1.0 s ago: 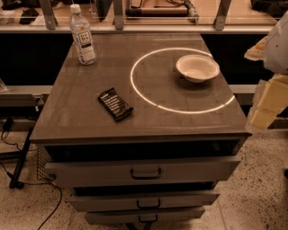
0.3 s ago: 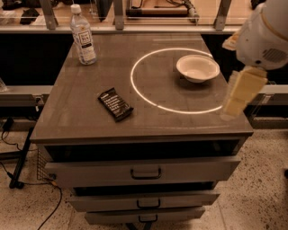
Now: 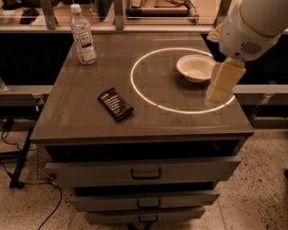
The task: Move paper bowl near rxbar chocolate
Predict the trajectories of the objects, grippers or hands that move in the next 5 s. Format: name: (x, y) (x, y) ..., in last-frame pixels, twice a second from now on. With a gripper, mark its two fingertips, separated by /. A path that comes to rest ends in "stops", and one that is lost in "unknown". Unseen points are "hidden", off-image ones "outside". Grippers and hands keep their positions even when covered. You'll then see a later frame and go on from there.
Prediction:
white paper bowl: (198, 68) (198, 68) (198, 68) (198, 68) (195, 66) (190, 63) (181, 55) (164, 67) (149, 82) (140, 86) (138, 87)
robot gripper: (210, 104)/(209, 37) (197, 87)/(199, 32) (191, 84)/(196, 40) (188, 85)/(191, 54) (187, 81)/(189, 64) (186, 76)/(186, 68) (181, 71)/(181, 62) (166, 83)/(166, 74) (151, 96)/(150, 89) (141, 103)/(140, 95) (154, 103)/(158, 80)

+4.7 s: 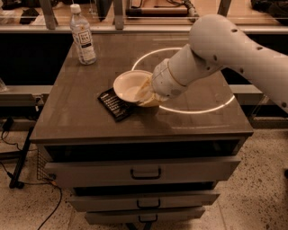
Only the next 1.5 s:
white paper bowl: (136, 87) (138, 88) (140, 89) (142, 89)
robot gripper: (138, 105)/(136, 97) (162, 102)/(168, 71) (186, 100)/(200, 45) (202, 99)/(222, 27)

